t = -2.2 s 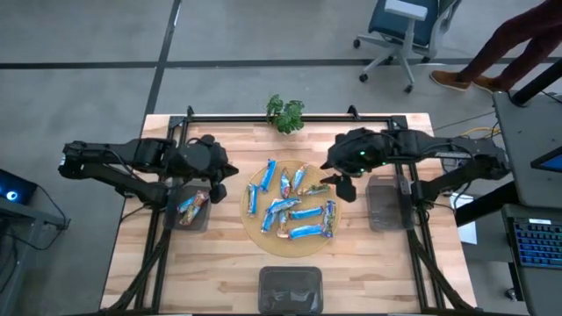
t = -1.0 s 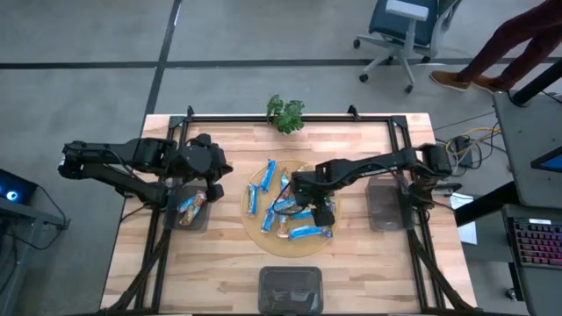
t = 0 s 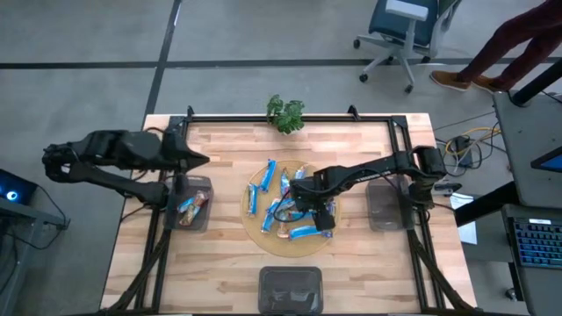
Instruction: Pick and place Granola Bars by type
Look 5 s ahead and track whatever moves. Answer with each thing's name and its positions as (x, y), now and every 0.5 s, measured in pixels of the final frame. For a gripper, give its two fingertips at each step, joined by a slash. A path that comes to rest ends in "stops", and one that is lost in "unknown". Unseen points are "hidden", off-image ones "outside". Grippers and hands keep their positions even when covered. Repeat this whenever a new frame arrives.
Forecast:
blue granola bar: (306, 212) (306, 213) (306, 213) (295, 211) (268, 202) (235, 196) (212, 194) (198, 186) (195, 182) (198, 182) (192, 188)
robot's left gripper: (209, 159)/(209, 159) (192, 146)/(192, 146) (190, 144)/(190, 144) stops
robot's right gripper: (314, 218)/(311, 207) (314, 217)/(312, 206) (317, 216)/(316, 212) (311, 213)/(311, 212) (278, 204)/(278, 203) (248, 200)/(248, 198) (213, 200)/(213, 199) (205, 193)/(205, 192) (202, 190)/(202, 189) (205, 192)/(206, 191) (203, 199)/(203, 197)

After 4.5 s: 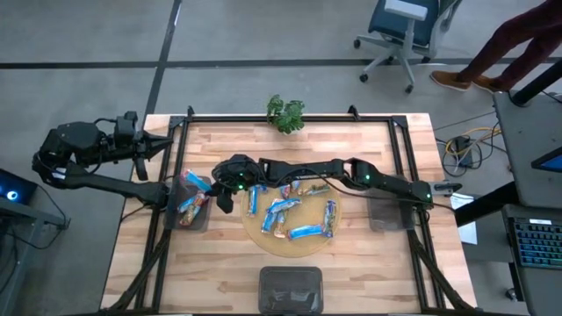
blue granola bar: (198, 182) (192, 188) (205, 183) (208, 158) (207, 157) (205, 155) (202, 157) (194, 170) (182, 195) (189, 204) (202, 211)
robot's left gripper: (185, 143)/(185, 143) (187, 147)/(187, 147) (189, 144)/(191, 149) (193, 146)/(196, 156) (206, 149)/(210, 160) (213, 152)/(217, 160) (213, 156)/(214, 158) (190, 167)/(191, 168) (184, 194)/(185, 195) (181, 196)/(186, 202) (205, 180)/(205, 181)
robot's right gripper: (205, 192)/(206, 191) (203, 199)/(203, 197) (217, 190)/(217, 188) (219, 167)/(219, 166) (216, 163)/(217, 162) (215, 164)/(215, 163) (215, 169)/(215, 164) (228, 173)/(227, 157) (229, 168)/(229, 154) (230, 169)/(230, 155) (244, 172)/(243, 158)

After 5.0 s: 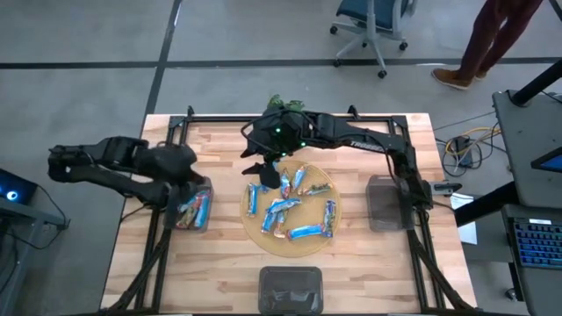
robot's left gripper: (205, 180)/(205, 181) (212, 165)/(212, 165) (212, 161)/(212, 161) (207, 157)/(207, 157) (211, 155)/(211, 155) (236, 155)/(237, 159) (250, 154)/(252, 161) (268, 157)/(270, 162) (281, 151)/(283, 156) (284, 151)/(288, 161) (281, 153)/(286, 163)
robot's right gripper: (244, 172)/(243, 158) (262, 174)/(260, 163) (268, 164)/(268, 155) (287, 171)/(288, 163) (305, 179)/(306, 172) (322, 176)/(323, 170) (346, 176)/(347, 172) (364, 168)/(364, 168) stops

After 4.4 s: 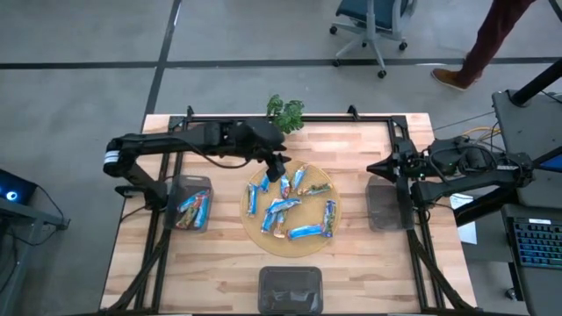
robot's left gripper: (285, 149)/(290, 158) (281, 153)/(287, 163) (277, 151)/(282, 161) (272, 159)/(280, 165) (274, 164)/(283, 167) (282, 165)/(292, 169) (281, 171)/(291, 175) (279, 167)/(289, 170) (279, 166)/(290, 168) (279, 174)/(289, 176) (278, 175)/(287, 177)

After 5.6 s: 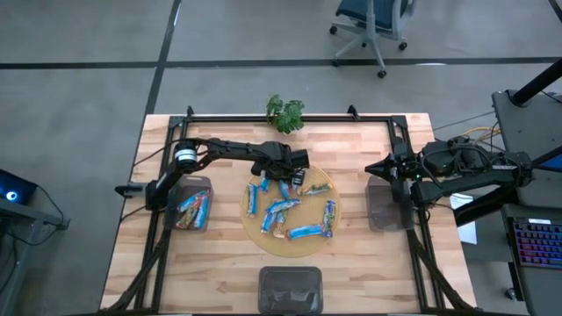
blue granola bar: (284, 184) (287, 182) (282, 174) (241, 189) (188, 201) stops
robot's left gripper: (277, 178)/(283, 180) (284, 172)/(287, 173) (282, 162)/(284, 163) (242, 175)/(245, 177) (196, 185)/(198, 186) (189, 193)/(191, 194) (183, 193)/(189, 200) (188, 198)/(193, 203) (232, 180)/(232, 180) (241, 175)/(241, 175) (237, 174)/(237, 174)
robot's right gripper: (364, 170)/(364, 170) (364, 170)/(364, 170) (364, 170)/(364, 170) (364, 170)/(364, 170) (364, 168)/(364, 168) (364, 168)/(364, 168) (364, 168)/(364, 168) (362, 169)/(362, 169) (356, 169)/(356, 169) (341, 180)/(341, 179) (326, 208)/(325, 197)

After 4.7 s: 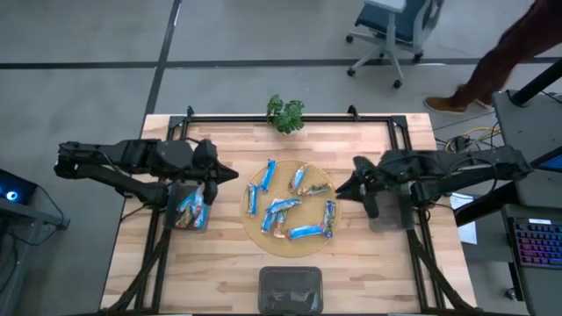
blue granola bar: (306, 231) (306, 231) (306, 231) (306, 231) (306, 231) (305, 231) (304, 231) (301, 230) (297, 229) (287, 215) (275, 197)
robot's left gripper: (238, 174)/(238, 174) (237, 174)/(237, 174) (236, 173)/(236, 173) (231, 168)/(231, 168) (231, 168)/(231, 168) (231, 168)/(231, 168) (231, 168)/(231, 168) (231, 167)/(231, 167) (231, 167)/(231, 167) (232, 163)/(233, 164) (235, 154)/(237, 164)
robot's right gripper: (335, 197)/(335, 193) (320, 210)/(318, 196) (315, 224)/(313, 210) (314, 230)/(313, 217) (313, 232)/(312, 219) (313, 237)/(312, 225) (317, 234)/(316, 222) (316, 232)/(315, 226) (312, 231)/(312, 228) (296, 217)/(296, 214) (287, 195)/(287, 192)

